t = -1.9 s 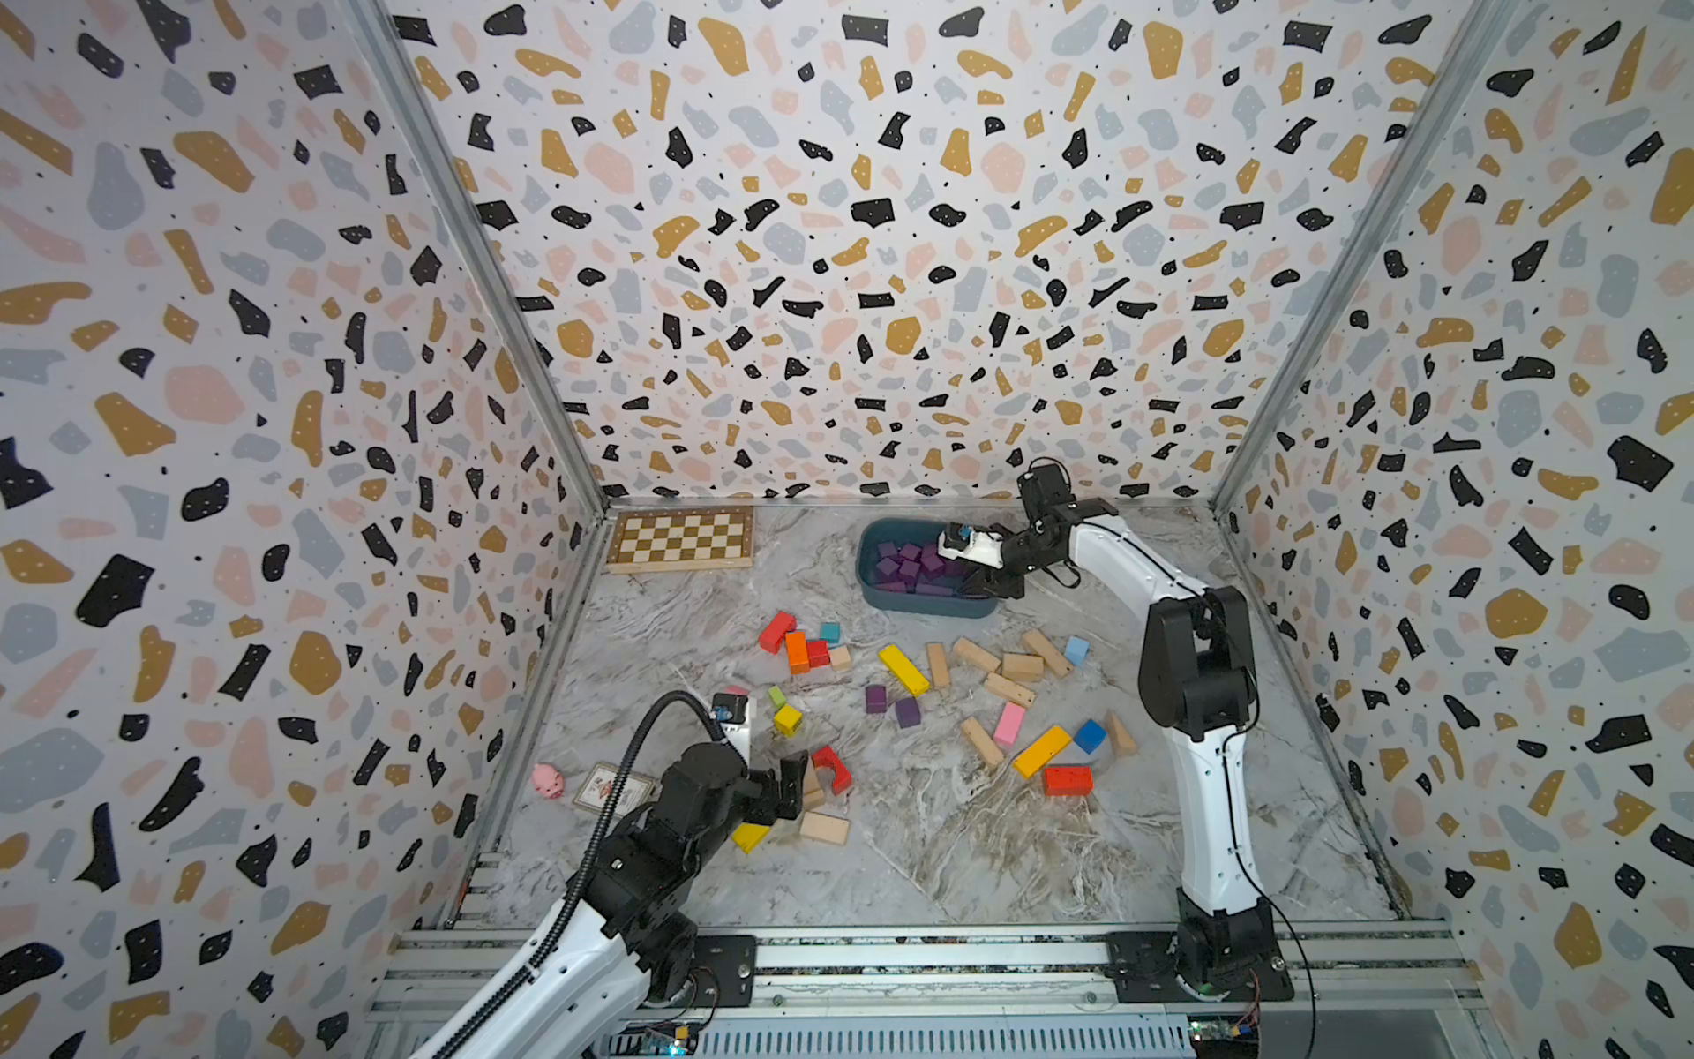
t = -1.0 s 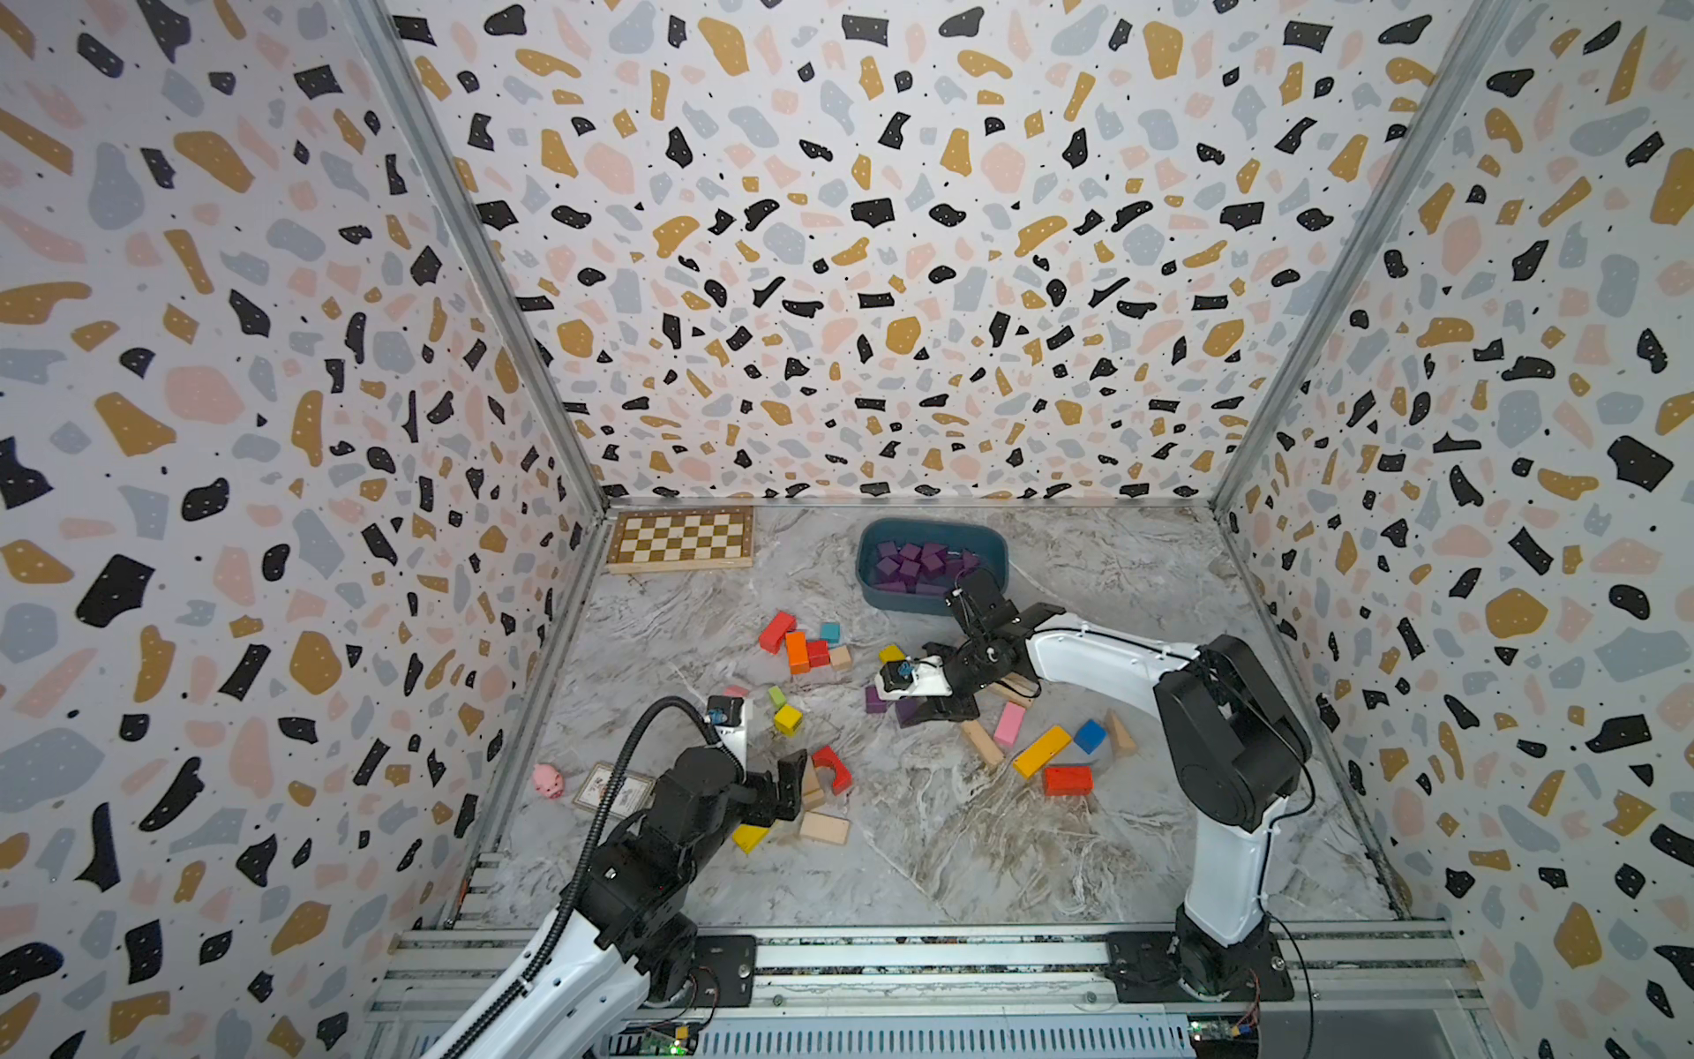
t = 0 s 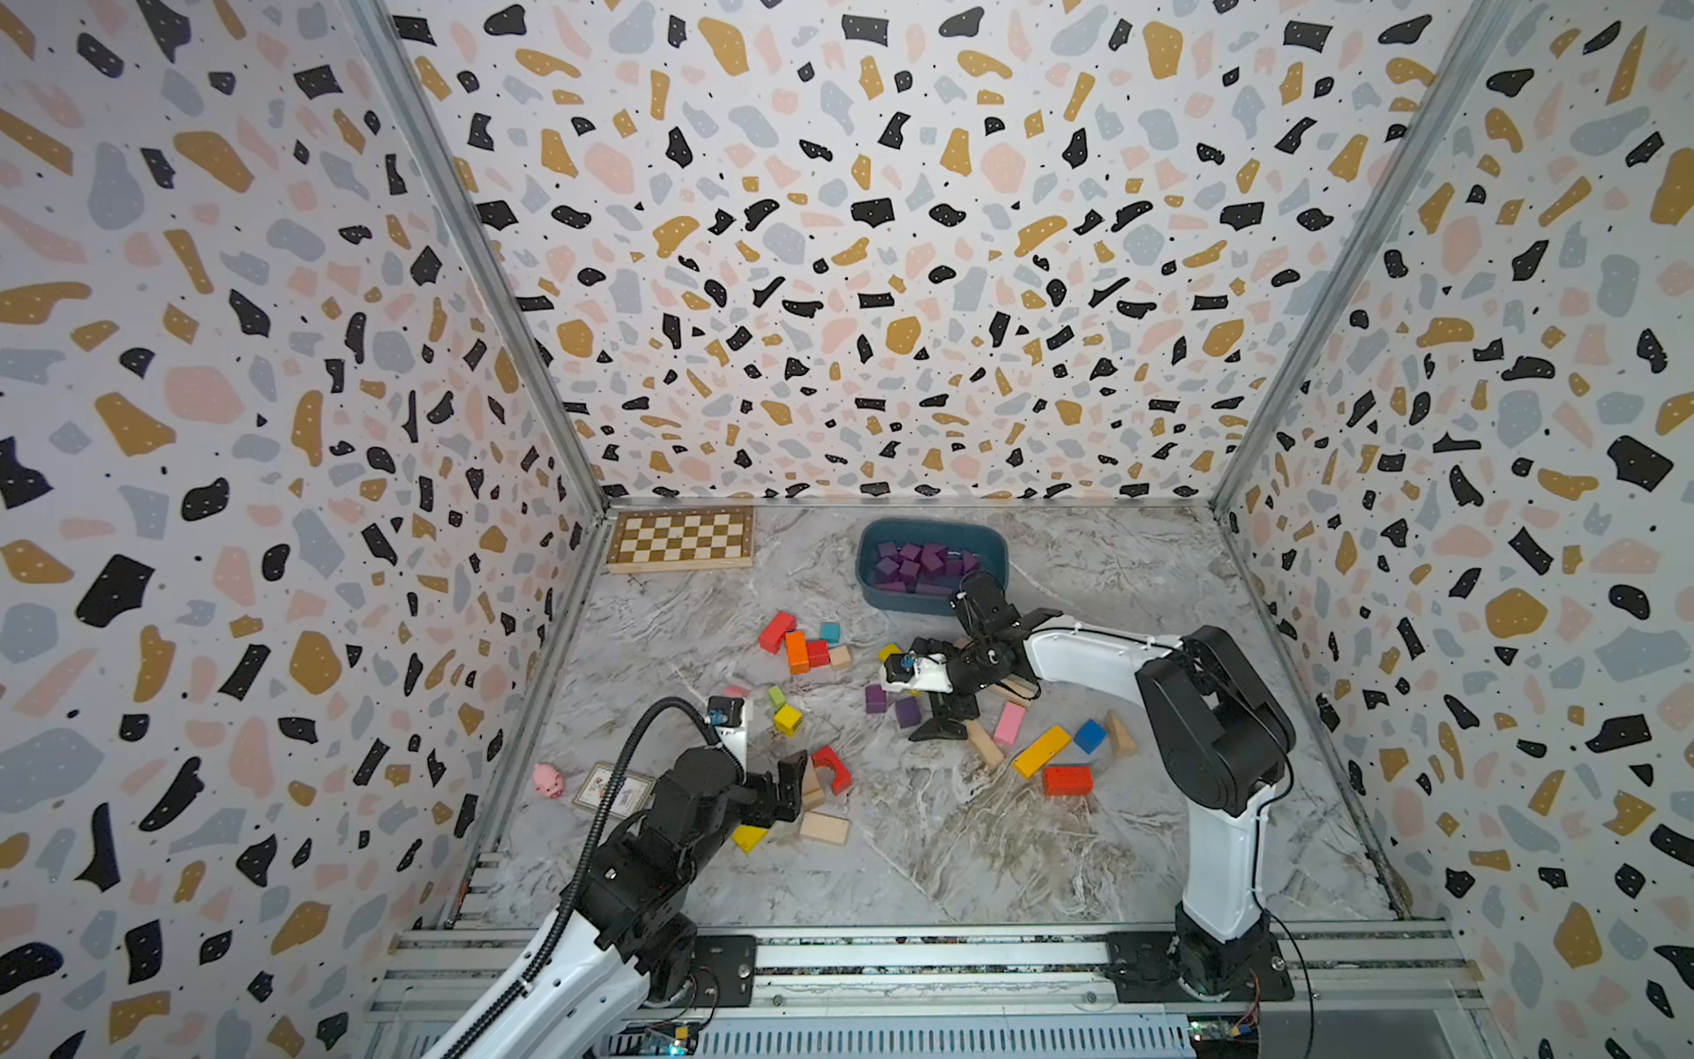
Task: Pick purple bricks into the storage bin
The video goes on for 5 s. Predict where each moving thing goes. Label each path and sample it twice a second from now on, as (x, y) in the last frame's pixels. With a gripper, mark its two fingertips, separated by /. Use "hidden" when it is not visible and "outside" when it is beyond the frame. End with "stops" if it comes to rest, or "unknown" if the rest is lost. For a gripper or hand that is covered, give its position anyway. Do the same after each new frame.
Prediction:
purple brick: (908, 712) (908, 712) (908, 710) (922, 664) (938, 611) (953, 558) (966, 560) (978, 570) (987, 577) hidden hidden
robot's right gripper: (912, 738)/(901, 677) (905, 735)/(901, 675) (901, 727)/(900, 688) (902, 720)/(902, 698) (903, 704)/(903, 684) (934, 571)/(938, 551) (958, 583)/(962, 567) (979, 590)/(984, 574) (980, 590)/(987, 572) (957, 584)/(963, 562) (898, 700)/(898, 675)

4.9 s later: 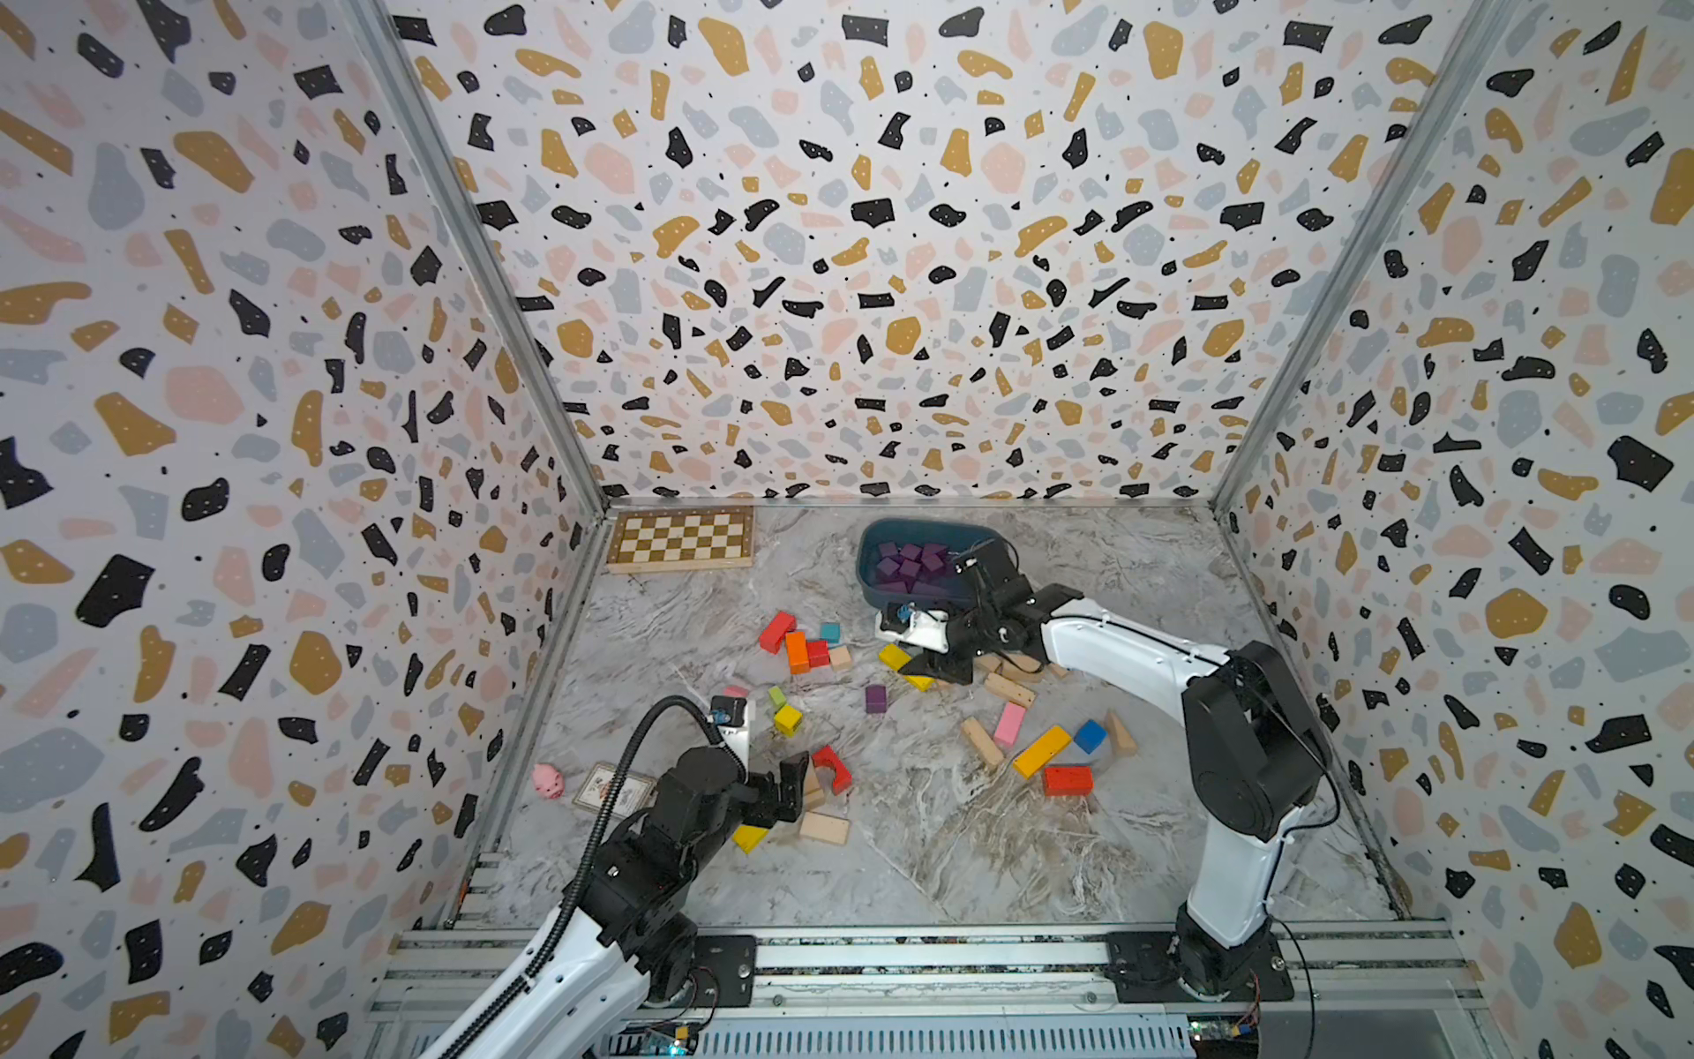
purple brick: (876, 699) (876, 699) (876, 699) (876, 699) (876, 699) (876, 697) (886, 669) (897, 635) (960, 565) stops
robot's right gripper: (903, 669)/(904, 644) (887, 712)/(887, 686) (879, 711)/(880, 685) (874, 711)/(874, 676) (873, 720)/(873, 678) (869, 710)/(869, 686) (870, 708)/(870, 690) (891, 649)/(892, 630) (968, 550)/(973, 533) (961, 580)/(966, 565) (958, 588)/(966, 566)

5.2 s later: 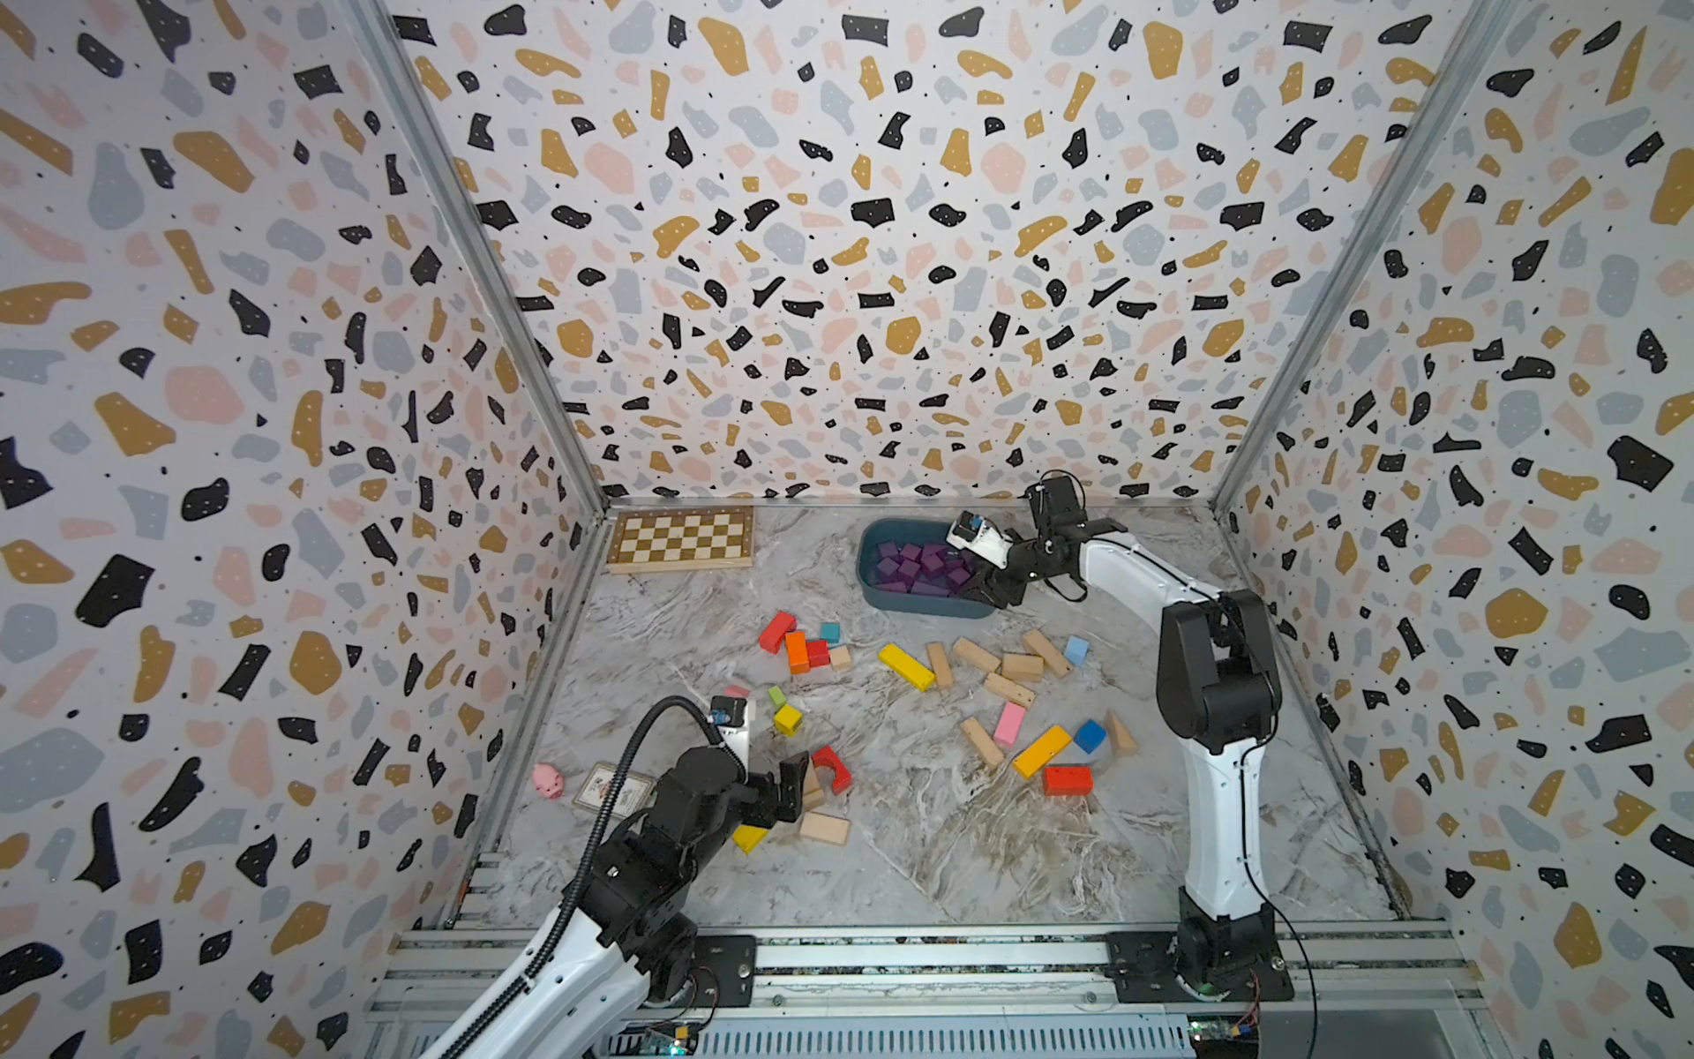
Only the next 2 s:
robot's left gripper: (742, 748)/(806, 755) (741, 741)/(806, 752) (681, 658)/(753, 652) (643, 684)/(708, 670) (649, 670)/(714, 658)
robot's right gripper: (958, 594)/(968, 566) (984, 576)/(1015, 521) (1087, 656)/(1155, 640) stops

